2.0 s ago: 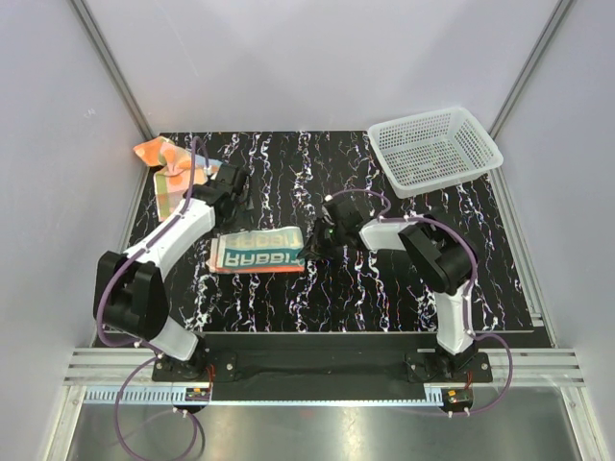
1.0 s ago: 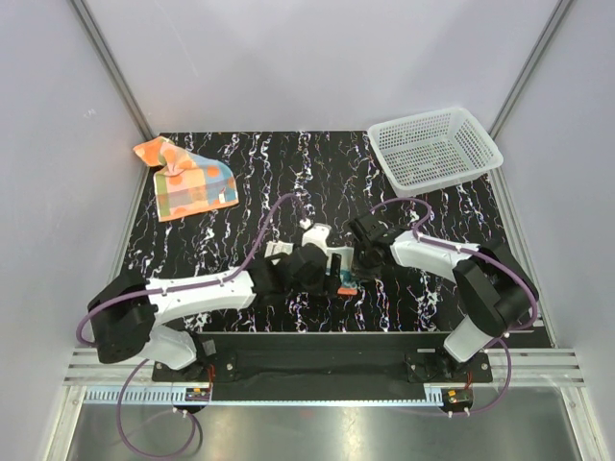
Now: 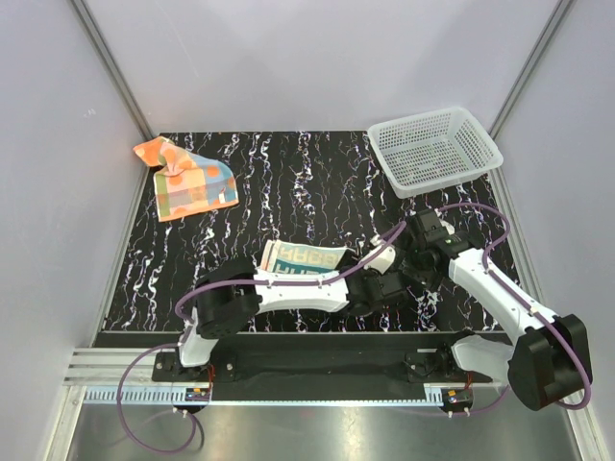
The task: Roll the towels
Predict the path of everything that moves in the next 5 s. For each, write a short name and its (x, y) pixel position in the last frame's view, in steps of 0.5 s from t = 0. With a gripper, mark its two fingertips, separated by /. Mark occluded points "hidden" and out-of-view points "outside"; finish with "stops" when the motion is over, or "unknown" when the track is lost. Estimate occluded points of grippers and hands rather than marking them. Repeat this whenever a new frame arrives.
teal and cream lettered towel: (310, 269) (311, 268) (311, 268) (313, 269) (308, 271) (309, 274) (306, 276) (300, 277) stops
robot's left gripper: (337, 273)/(359, 284) (334, 284)/(355, 294) (342, 287)/(357, 294) (350, 290)/(355, 292) (345, 296)/(347, 296) (342, 296)/(343, 296) (333, 297)/(334, 296) (323, 305)/(324, 304) (323, 302)/(323, 301) (321, 299)/(322, 298) (325, 300)/(327, 294)
robot's right gripper: (389, 268)/(417, 284) (388, 272)/(416, 287) (389, 275)/(417, 289) (388, 274)/(415, 289) (386, 262)/(413, 275) (382, 259)/(409, 272) (360, 253)/(383, 266) (349, 267)/(366, 281) (326, 281)/(342, 287) (320, 281)/(329, 285) (323, 283)/(324, 284)

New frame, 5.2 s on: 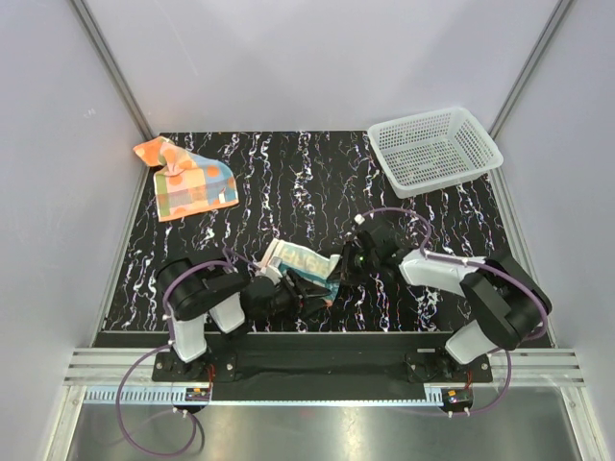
teal and cream lettered towel: (299, 272) (319, 281) (320, 282) (320, 283) (320, 283) (318, 282) (314, 283) (313, 283) (318, 283) (329, 283) (332, 286)
robot's left gripper: (327, 301)/(331, 291) (345, 285)/(361, 285) (336, 307)/(355, 317) (345, 300)/(368, 312) (357, 303)/(357, 303) (347, 305)/(348, 305) (341, 302)/(342, 302) (339, 302)/(339, 302) (341, 303)/(343, 302) (340, 295)/(360, 299) (351, 305)/(369, 317)
robot's right gripper: (329, 280)/(331, 281) (349, 290)/(352, 290) (354, 294)/(356, 294) (355, 295)/(357, 295) (354, 296)/(357, 296) (349, 286)/(373, 288) (354, 279)/(370, 287) (342, 285)/(355, 293) (343, 291)/(343, 291) (361, 286)/(361, 286) (369, 295)/(369, 295)

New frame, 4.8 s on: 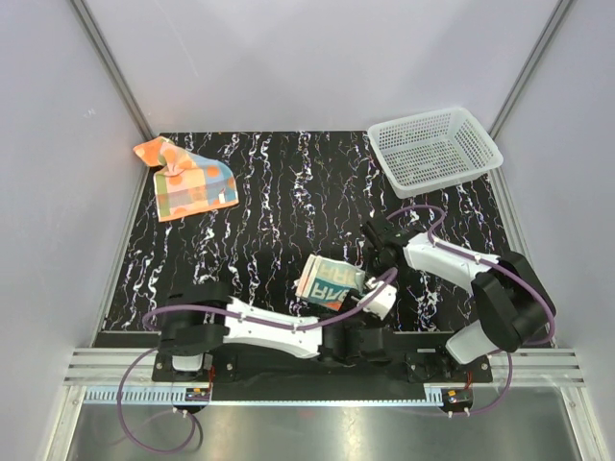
teal and cream lettered towel: (332, 283) (333, 291) (333, 292) (329, 289) (324, 287) (316, 285) (308, 283) (303, 282) (301, 280) (301, 281) (310, 279)
robot's left gripper: (354, 305)/(374, 316) (359, 306)/(376, 318) (366, 306)/(387, 321) (364, 304)/(367, 306) (353, 304)/(355, 305) (344, 300)/(347, 301) (324, 296)/(326, 295) (322, 294)/(323, 293) (314, 288)/(315, 286) (313, 291)/(313, 288) (318, 295)/(323, 280)
robot's right gripper: (367, 293)/(367, 293) (368, 296)/(368, 296) (366, 299)/(366, 299) (365, 296)/(365, 296) (359, 286)/(384, 292) (385, 246)/(413, 257) (358, 271)/(379, 283) (329, 280)/(346, 289) (315, 282)/(328, 290) (312, 284)/(314, 286) (323, 281)/(326, 281)

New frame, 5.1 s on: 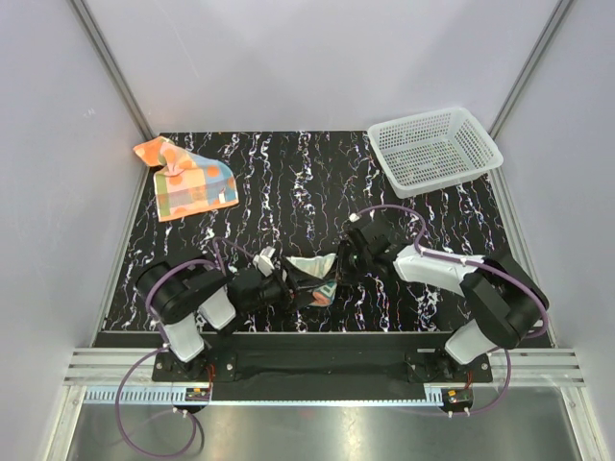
teal and cream lettered towel: (311, 279) (325, 285) (333, 287) (333, 287) (332, 285) (327, 284) (321, 282) (315, 281) (311, 283) (314, 283) (327, 279)
robot's left gripper: (319, 295)/(325, 281) (341, 265)/(365, 271) (349, 292)/(374, 307) (351, 291)/(369, 301) (352, 292)/(357, 294) (346, 292)/(350, 294) (330, 288)/(333, 289) (316, 289)/(318, 287) (315, 292)/(316, 290) (317, 293)/(318, 291) (305, 291)/(319, 286)
robot's right gripper: (327, 281)/(330, 282) (347, 284)/(351, 285) (352, 289)/(356, 289) (352, 289)/(356, 289) (352, 288)/(358, 288) (347, 263)/(371, 264) (371, 246)/(396, 252) (348, 269)/(367, 278) (321, 273)/(337, 278) (315, 280)/(320, 281) (335, 276)/(341, 276)

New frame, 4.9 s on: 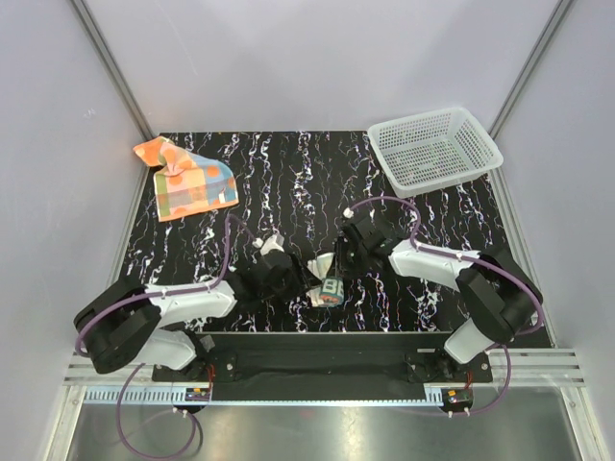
robot's left gripper: (308, 289)/(321, 282) (325, 292)/(345, 294) (333, 292)/(357, 299) (337, 286)/(361, 293) (340, 287)/(347, 289) (338, 282)/(345, 283) (327, 285)/(333, 285) (329, 285)/(334, 283) (325, 283)/(329, 281) (325, 280)/(329, 277) (330, 282)/(334, 280)
robot's right gripper: (330, 276)/(336, 276) (344, 278)/(351, 278) (343, 278)/(350, 278) (343, 279)/(349, 279) (338, 279)/(352, 280) (349, 260)/(374, 266) (346, 277)/(368, 286) (329, 276)/(347, 282) (321, 273)/(337, 280) (319, 270)/(336, 276) (326, 256)/(344, 266)

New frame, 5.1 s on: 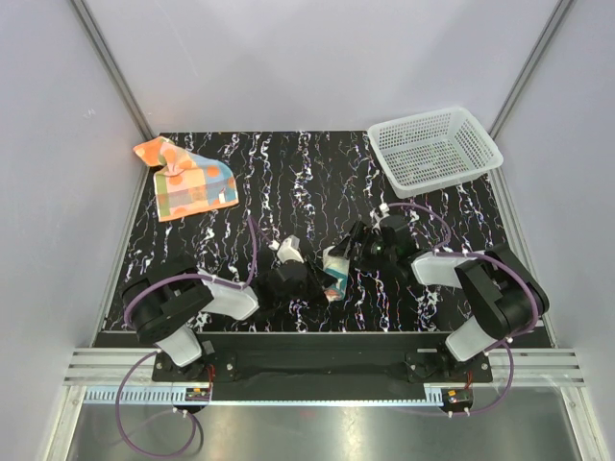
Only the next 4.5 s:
teal and cream lettered towel: (335, 274) (336, 276) (338, 265) (371, 181) (393, 152) (401, 167) (406, 170) (409, 169) (416, 169) (429, 170)
robot's left gripper: (331, 283)/(335, 281) (333, 285)/(338, 283) (331, 286)/(339, 282) (292, 303)/(312, 301) (290, 302)/(310, 301) (295, 295)/(313, 292) stops
robot's right gripper: (330, 253)/(348, 262) (317, 262)/(336, 267) (326, 264)/(328, 264) (369, 154)/(372, 155) (390, 133)/(393, 134) (405, 166)/(407, 167) (397, 166)/(405, 169) (395, 162)/(415, 169) (400, 144)/(422, 151) (420, 155)/(441, 165)

